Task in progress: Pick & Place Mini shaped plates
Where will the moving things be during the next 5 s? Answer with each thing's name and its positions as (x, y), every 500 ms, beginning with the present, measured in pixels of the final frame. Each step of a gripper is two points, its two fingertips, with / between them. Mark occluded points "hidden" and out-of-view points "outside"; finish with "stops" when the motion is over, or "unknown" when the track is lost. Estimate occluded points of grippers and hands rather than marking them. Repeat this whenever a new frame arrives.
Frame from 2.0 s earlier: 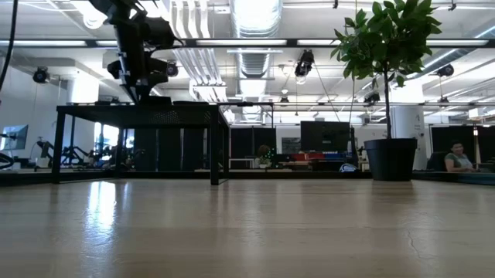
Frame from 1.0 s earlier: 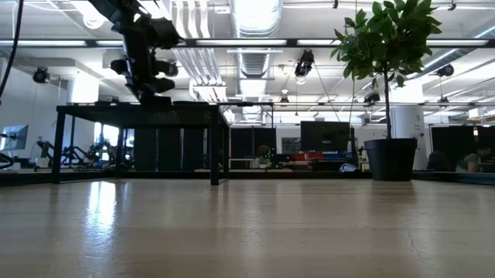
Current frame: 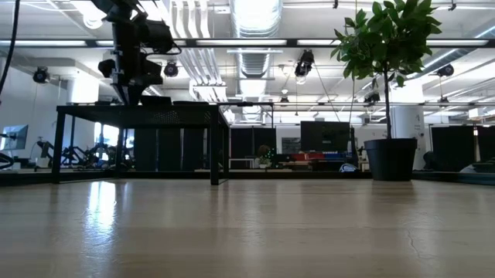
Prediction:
robot's left gripper: (129, 109)/(132, 110) (142, 73)/(144, 73) (146, 21)/(146, 21) outside outside outside outside outside outside (108, 19)/(108, 19) (116, 52)/(116, 52)
robot's right gripper: outside outside outside outside outside outside outside outside outside (435, 2)/(435, 3) (440, 11)/(440, 11)

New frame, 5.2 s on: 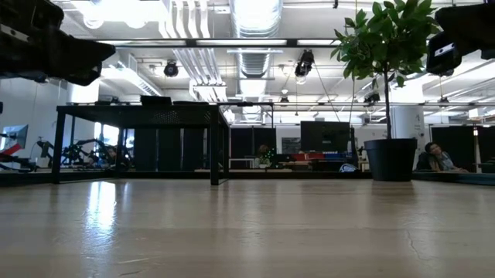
robot's left gripper: (114, 59)/(114, 59) (112, 70)/(112, 70) stops
robot's right gripper: (440, 13)/(440, 13) (439, 25)/(439, 25) stops

